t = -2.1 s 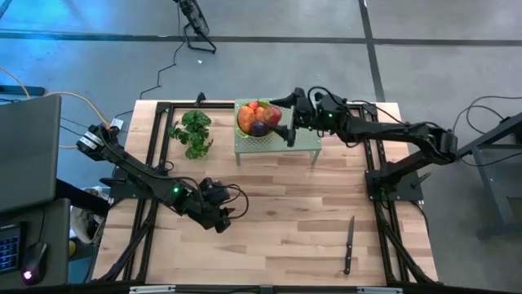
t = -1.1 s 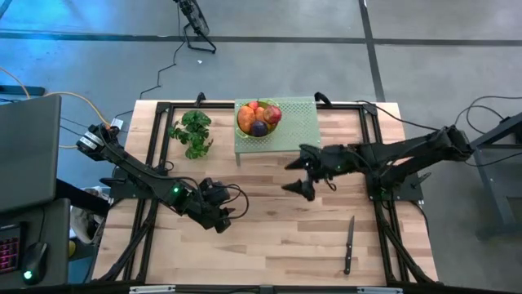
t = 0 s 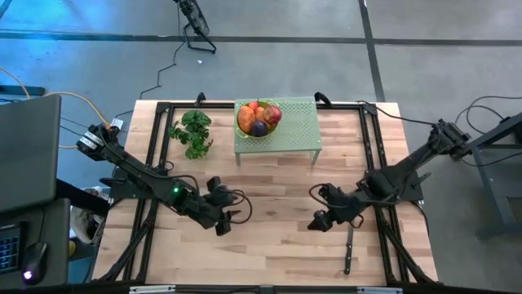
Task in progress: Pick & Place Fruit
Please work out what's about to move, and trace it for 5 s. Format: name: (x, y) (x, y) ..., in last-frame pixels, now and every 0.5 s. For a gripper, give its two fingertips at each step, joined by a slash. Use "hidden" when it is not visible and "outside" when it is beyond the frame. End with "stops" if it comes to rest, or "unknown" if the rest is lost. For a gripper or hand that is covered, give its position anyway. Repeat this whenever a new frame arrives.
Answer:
robot's right gripper: (309, 227)/(320, 221) (324, 239)/(339, 235) (338, 252)/(356, 250) (340, 257)/(358, 256) (340, 258)/(357, 257) (344, 256)/(358, 254) (347, 255)/(355, 254) (348, 256)/(352, 255) (348, 255)/(352, 255) (348, 257)/(352, 256) (342, 257)/(346, 256)

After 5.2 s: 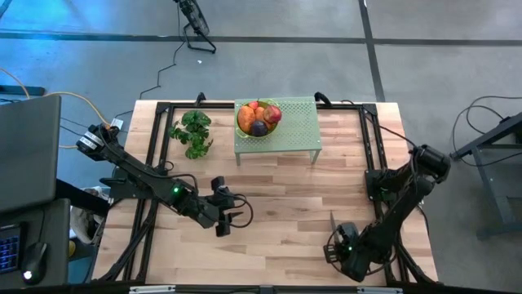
black-handled knife: (338, 241) (322, 234) (304, 227) (292, 214) (288, 190) (289, 163) (297, 132) (306, 112) (306, 106) (304, 113) (302, 124)
robot's right gripper: (338, 254)/(342, 254) (324, 247)/(328, 246) (304, 239)/(307, 238) (294, 229)/(296, 227) (289, 205)/(292, 204) (289, 179)/(291, 178) (293, 147)/(295, 146) (304, 125)/(307, 125) (303, 118)/(306, 118) (302, 124)/(306, 125) (301, 135)/(305, 135)

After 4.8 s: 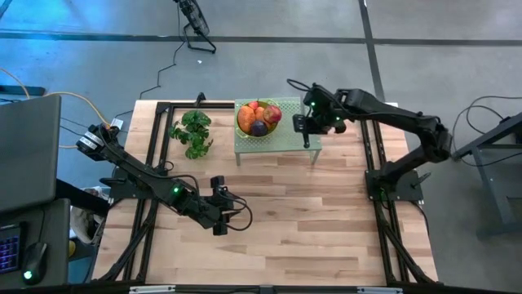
robot's left gripper: (239, 198)/(240, 211) (239, 198)/(240, 211) (239, 198)/(240, 211) (239, 198)/(240, 211) (239, 198)/(240, 211) (239, 198)/(240, 211) (239, 198)/(240, 211) (239, 198)/(240, 211) (240, 199)/(241, 211) (243, 190)/(245, 203) (234, 168)/(234, 182)
robot's right gripper: (303, 132)/(307, 132) (299, 139)/(303, 139) (300, 133)/(304, 134) (302, 134)/(306, 135) (303, 135)/(307, 135) (303, 134)/(307, 135) (303, 133)/(307, 133) (303, 132)/(308, 133) (304, 131)/(309, 131) (313, 126)/(317, 124) (328, 138)/(331, 134)

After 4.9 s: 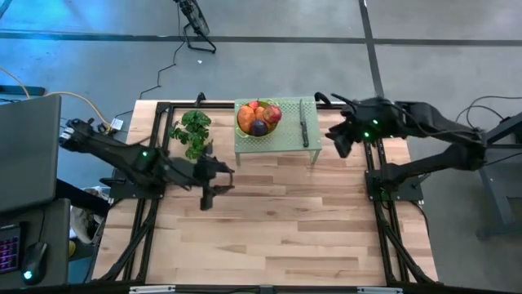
robot's left gripper: (236, 172)/(237, 186) (229, 152)/(230, 165) (231, 159)/(232, 171) (234, 160)/(235, 171) (237, 166)/(238, 177) (232, 167)/(232, 177) (224, 167)/(224, 176) (222, 163)/(220, 173) (213, 162)/(212, 172) (207, 165)/(207, 176) (206, 164)/(206, 174)
robot's right gripper: (325, 135)/(328, 131) (328, 158)/(330, 153) (326, 175)/(327, 170) (332, 178)/(331, 172) (338, 178)/(336, 173) (335, 183)/(333, 177) (332, 186)/(330, 181) stops

